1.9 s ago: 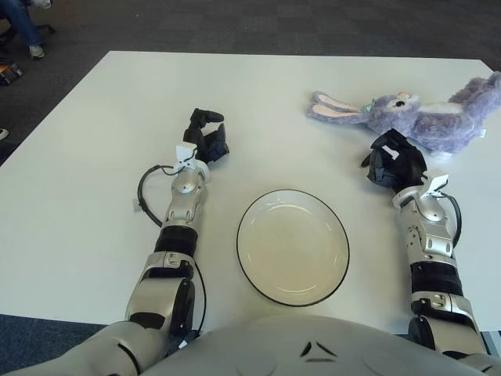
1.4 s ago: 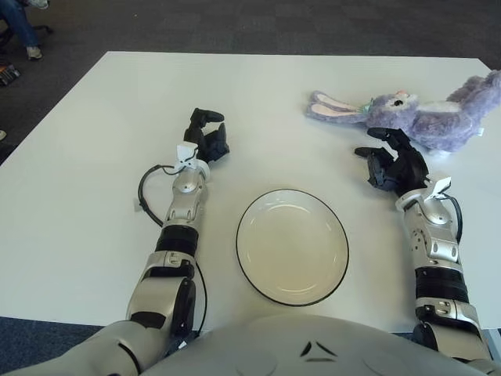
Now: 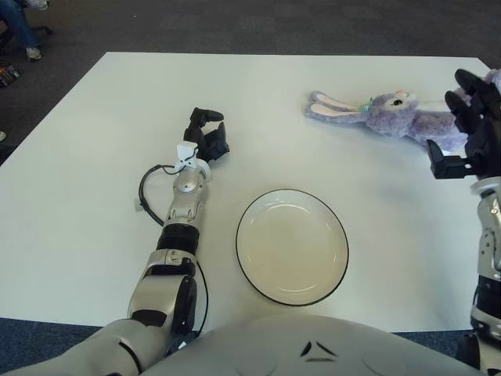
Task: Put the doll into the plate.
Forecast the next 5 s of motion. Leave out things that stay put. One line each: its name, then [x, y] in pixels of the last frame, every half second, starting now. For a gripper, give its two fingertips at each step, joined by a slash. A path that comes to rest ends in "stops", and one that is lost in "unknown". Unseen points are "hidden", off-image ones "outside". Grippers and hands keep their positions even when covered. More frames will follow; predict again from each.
right gripper: [428, 141]/[457, 72] [450, 143]/[481, 82] [472, 147]/[499, 97] [489, 161]/[499, 122] [487, 162]/[499, 125] [477, 152]/[499, 117] [469, 150]/[499, 115] [461, 147]/[499, 114] [466, 137]/[499, 123] [471, 131]/[499, 126] [474, 131]/[499, 120]

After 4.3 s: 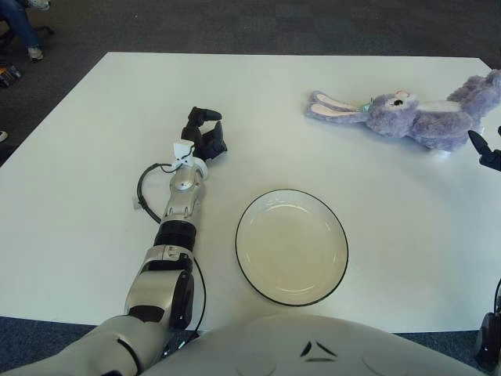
right gripper: [470, 131]/[499, 128] [473, 131]/[499, 122] [476, 131]/[499, 116] [478, 131]/[499, 113] [478, 131]/[497, 116] [473, 129]/[498, 94] [471, 128]/[493, 82] [469, 130]/[484, 82] [474, 115]/[487, 88] [481, 90]/[497, 98] [485, 81]/[497, 94]

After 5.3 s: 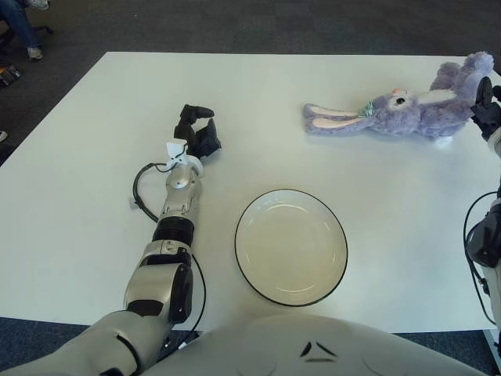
purple plush rabbit doll: [414, 107] [414, 107] [402, 107] [395, 106] [391, 106] stops
right gripper: [486, 78]/[495, 90] [485, 78]/[491, 91] [478, 79]/[481, 96] [465, 85]/[458, 116] [451, 96]/[454, 114] [449, 99]/[451, 110] [447, 107]/[449, 104] [469, 105]/[472, 104] [480, 107]/[487, 108] [478, 114]/[485, 119] [469, 117]/[475, 125]

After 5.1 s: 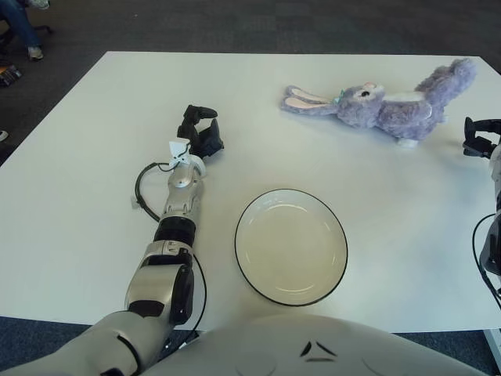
purple plush rabbit doll: [388, 105] [388, 105] [387, 105] [382, 104] stops
right gripper: [467, 117]/[473, 125] [454, 115]/[460, 125] [439, 110]/[443, 119] [433, 108]/[435, 116] [426, 115]/[425, 120] [421, 130]/[416, 134] [423, 146]/[415, 149] [430, 139]/[427, 138] [427, 132]/[432, 123] [434, 108]/[447, 97] [431, 85]/[441, 81]

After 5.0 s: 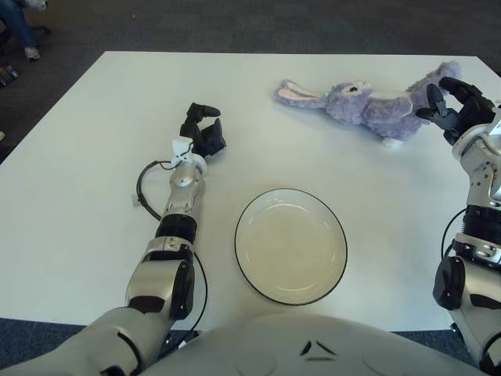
right gripper: [431, 85]/[441, 81] [438, 69]/[450, 74] [441, 66]/[454, 77] [445, 66]/[456, 82] [453, 67]/[467, 88] [456, 67]/[474, 84] [454, 74]/[486, 89] [455, 70]/[488, 84] [448, 63]/[477, 74] [449, 54]/[469, 65] [443, 48]/[459, 58]

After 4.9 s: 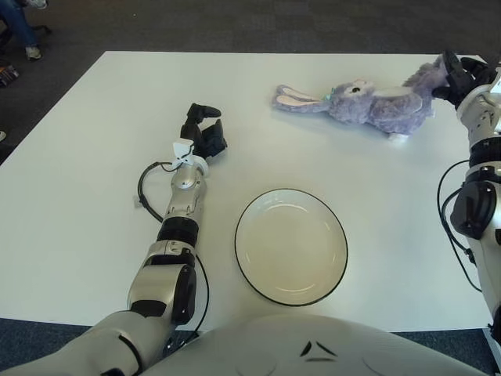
purple plush rabbit doll: [376, 101] [369, 99] [368, 100] [365, 101] [363, 101] [363, 101] [363, 102] [363, 101] [361, 101] stops
right gripper: [446, 51]/[462, 60] [428, 38]/[445, 49] [423, 46]/[441, 54] [433, 53]/[444, 63] [444, 59]/[446, 73] [447, 62]/[446, 74] [449, 64]/[446, 74] [446, 67]/[444, 75] [437, 70]/[439, 78] [428, 74]/[433, 81] [424, 75]/[430, 81]

